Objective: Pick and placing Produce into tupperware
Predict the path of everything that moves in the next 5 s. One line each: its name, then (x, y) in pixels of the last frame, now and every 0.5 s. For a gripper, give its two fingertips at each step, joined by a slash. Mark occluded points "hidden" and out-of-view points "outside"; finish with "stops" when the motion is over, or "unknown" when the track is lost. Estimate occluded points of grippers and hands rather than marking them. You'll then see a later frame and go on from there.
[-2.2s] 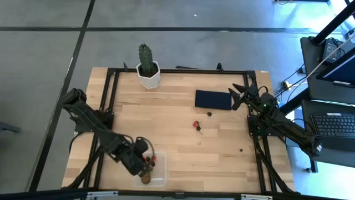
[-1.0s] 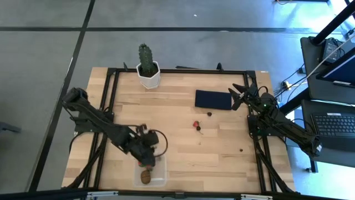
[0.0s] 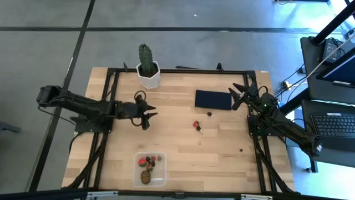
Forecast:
robot's left gripper: (157, 109)/(158, 113) (152, 103)/(153, 107) (149, 103)/(150, 107) (147, 99)/(149, 103) (144, 101)/(145, 105) (140, 101)/(141, 105) stops
robot's right gripper: (230, 88)/(234, 84) (230, 88)/(234, 84) (229, 89)/(232, 85) (231, 86)/(234, 82) (231, 86)/(234, 82) (231, 86)/(234, 82) (232, 86)/(237, 79) (227, 88)/(232, 78) (209, 104)/(213, 94) (207, 116)/(211, 105) (208, 120)/(212, 110)

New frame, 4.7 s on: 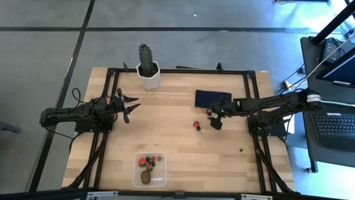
robot's right gripper: (208, 119)/(212, 108) (207, 120)/(211, 110) (207, 121)/(211, 112) (207, 122)/(210, 111) (207, 120)/(211, 110) (207, 119)/(211, 110) (208, 117)/(210, 112) (208, 116)/(210, 113) (204, 114)/(205, 111) (180, 120)/(180, 116) (162, 141)/(161, 137)

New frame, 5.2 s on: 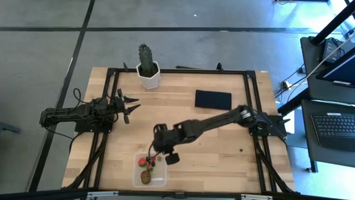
robot's right gripper: (159, 150)/(158, 146) (159, 164)/(158, 160) (160, 166)/(158, 162) (161, 162)/(158, 154) (178, 143)/(178, 133) (198, 132)/(199, 122) (202, 125)/(206, 119) (196, 128)/(201, 123) (196, 130)/(201, 125) (197, 133)/(202, 128) (196, 133)/(201, 128)

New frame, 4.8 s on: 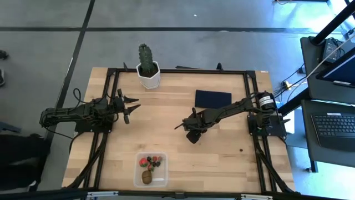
robot's right gripper: (196, 133)/(201, 128) (197, 133)/(200, 129) (198, 132)/(199, 130) (199, 131)/(199, 131) (184, 134)/(184, 134) (171, 137)/(171, 137) (166, 150)/(166, 150) (159, 162)/(159, 162) (160, 164)/(160, 164) (160, 164)/(160, 163) (159, 166)/(159, 155)

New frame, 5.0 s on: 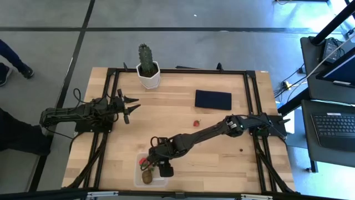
red strawberry: (196, 123) hidden (196, 123) hidden (196, 123) (196, 123) (196, 123) (196, 123) (196, 122) (191, 123) (183, 128)
robot's right gripper: (159, 166)/(159, 155) (169, 153)/(167, 140) (187, 129)/(185, 116) (189, 125)/(187, 114) (194, 126)/(193, 115) (196, 129)/(195, 119) (196, 129)/(195, 119) (196, 129)/(196, 119) (196, 125)/(196, 117) (196, 124)/(196, 119) (183, 128)/(183, 124)

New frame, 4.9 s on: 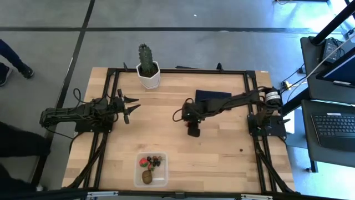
red strawberry: (187, 123) (167, 144) hidden hidden hidden (159, 179) stops
robot's right gripper: (188, 127)/(188, 122) (167, 145)/(166, 140) (158, 174)/(155, 169) (158, 180)/(155, 174) (158, 177)/(155, 167) (169, 165)/(165, 154) (177, 157)/(175, 146) (179, 152)/(177, 142) (216, 143)/(220, 136) (231, 146)/(238, 142) (235, 152)/(242, 149)

